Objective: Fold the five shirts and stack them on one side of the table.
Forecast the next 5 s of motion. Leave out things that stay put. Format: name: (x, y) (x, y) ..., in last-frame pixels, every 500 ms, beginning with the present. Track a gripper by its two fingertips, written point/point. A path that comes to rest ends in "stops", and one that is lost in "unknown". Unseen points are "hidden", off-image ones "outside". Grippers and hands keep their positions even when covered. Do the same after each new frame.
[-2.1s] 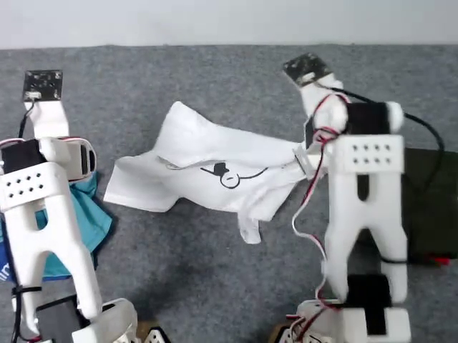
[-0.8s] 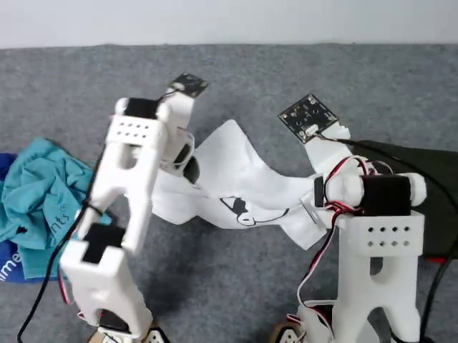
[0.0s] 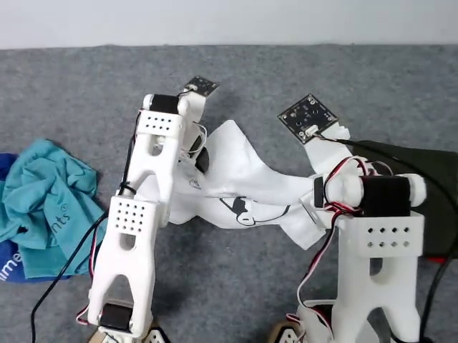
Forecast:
white printed T-shirt: (225, 187) (217, 181) (217, 181) (221, 191) (221, 191) (221, 191) (220, 191) (218, 189) (220, 175) (217, 172) (209, 180)
left gripper: (204, 172)/(183, 165) (180, 150)/(176, 149) (160, 145)/(155, 143) (156, 164)/(146, 160) (156, 168)/(138, 160) (140, 171)/(125, 164) (132, 173)/(124, 169) (125, 161)/(121, 159) (114, 134)/(109, 134) (108, 126)/(103, 126) (108, 132)/(103, 132)
right gripper: (303, 198)/(306, 194) (302, 192)/(305, 188) (298, 177)/(301, 173) (294, 170)/(297, 165) (294, 171)/(297, 166) (294, 171)/(297, 166) (294, 171)/(297, 166) (294, 171)/(297, 166) (297, 155)/(300, 150) (291, 160)/(295, 154) (276, 188)/(282, 178)

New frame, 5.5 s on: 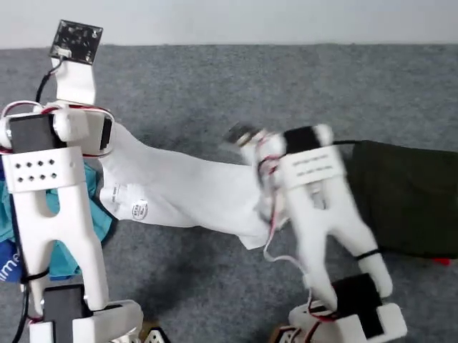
white printed T-shirt: (200, 189) (200, 189) (201, 184) (202, 181) (202, 180) (202, 179) (203, 177) (196, 164) (179, 133) (167, 145) (166, 159)
left gripper: (108, 139)/(104, 139) (110, 140)/(106, 140) (110, 140)/(106, 140) (110, 140)/(106, 140) (110, 139)/(106, 139) (109, 138)/(105, 138) (109, 138)/(104, 138) (84, 106)/(79, 106) (24, 27)/(15, 27) outside outside
right gripper: (262, 217)/(270, 203) (229, 229)/(239, 216) (234, 201)/(241, 190) (236, 188)/(242, 180) (230, 223)/(239, 219) (241, 213)/(248, 209) (251, 204)/(257, 200) (272, 175)/(277, 170) (308, 116)/(311, 111) (351, 100)/(357, 93) (364, 99)/(371, 92)

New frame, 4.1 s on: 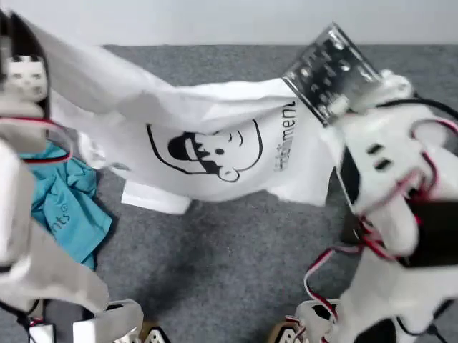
white printed T-shirt: (175, 127) (165, 150) (169, 160) (181, 162) (193, 164) (200, 165) (204, 171) (204, 185) (205, 191) (206, 196) (205, 197)
left gripper: (12, 11)/(3, 11) outside outside outside (112, 61)/(108, 59) (115, 86)/(111, 85) (119, 123)/(114, 122) (124, 178)/(119, 176) (125, 215)/(120, 212) (125, 247)/(120, 243) (129, 242)/(115, 237)
right gripper: (315, 104)/(318, 99) (360, 99)/(367, 92) (357, 100)/(364, 94) (322, 106)/(327, 101) (296, 105)/(299, 101) (294, 108)/(298, 103) (298, 123)/(301, 119) (309, 157)/(312, 153) (312, 171)/(314, 167) (312, 181)/(315, 177) (313, 182)/(317, 168)

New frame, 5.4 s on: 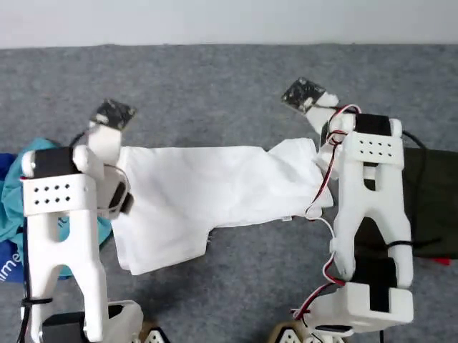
left gripper: (128, 213)/(110, 208) (140, 172)/(128, 169) (138, 166)/(128, 164) (136, 161)/(129, 159) (132, 146)/(125, 145) (82, 143)/(75, 143) outside outside outside outside outside
right gripper: (317, 166)/(322, 149) (300, 141)/(307, 134) (303, 141)/(310, 135) (306, 141)/(313, 136) (301, 152)/(311, 153) (295, 183)/(305, 189) (252, 210)/(259, 212) (183, 233)/(188, 227) (138, 258)/(141, 247) (131, 276)/(133, 266) (131, 258)/(132, 254)

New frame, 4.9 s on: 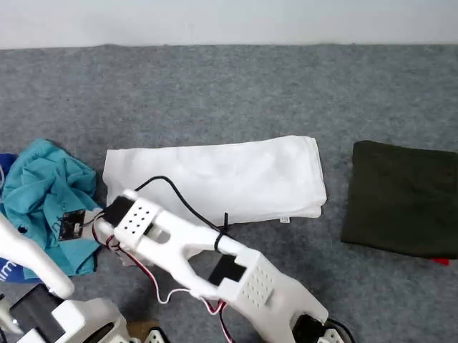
white printed T-shirt: (206, 192) (211, 186) (216, 181) stops
right gripper: (130, 261)/(132, 257) (138, 228)/(139, 223) (145, 196)/(145, 191) (150, 178)/(148, 170) (164, 179)/(158, 165) (170, 183)/(166, 169) (166, 177)/(162, 163) (167, 175)/(165, 162) (227, 146)/(233, 141) (277, 144)/(285, 158) (288, 160)/(293, 175)

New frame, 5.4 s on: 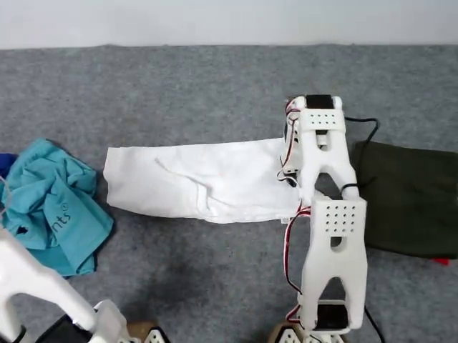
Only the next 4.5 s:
white printed T-shirt: (217, 180) (252, 174) (250, 176) (213, 176) (206, 177) (202, 175) (205, 176) (202, 178) stops
left gripper: outside outside outside (20, 196)/(14, 199) (29, 190)/(22, 193) (29, 190)/(22, 193) (34, 194)/(28, 197) stops
right gripper: (290, 174)/(293, 186) (330, 152)/(333, 158) (315, 150)/(319, 153) (204, 171)/(208, 167) (171, 183)/(174, 179) (148, 180)/(151, 176) (186, 161)/(190, 156) (162, 200)/(162, 189) (174, 193)/(174, 180) (199, 172)/(201, 161)

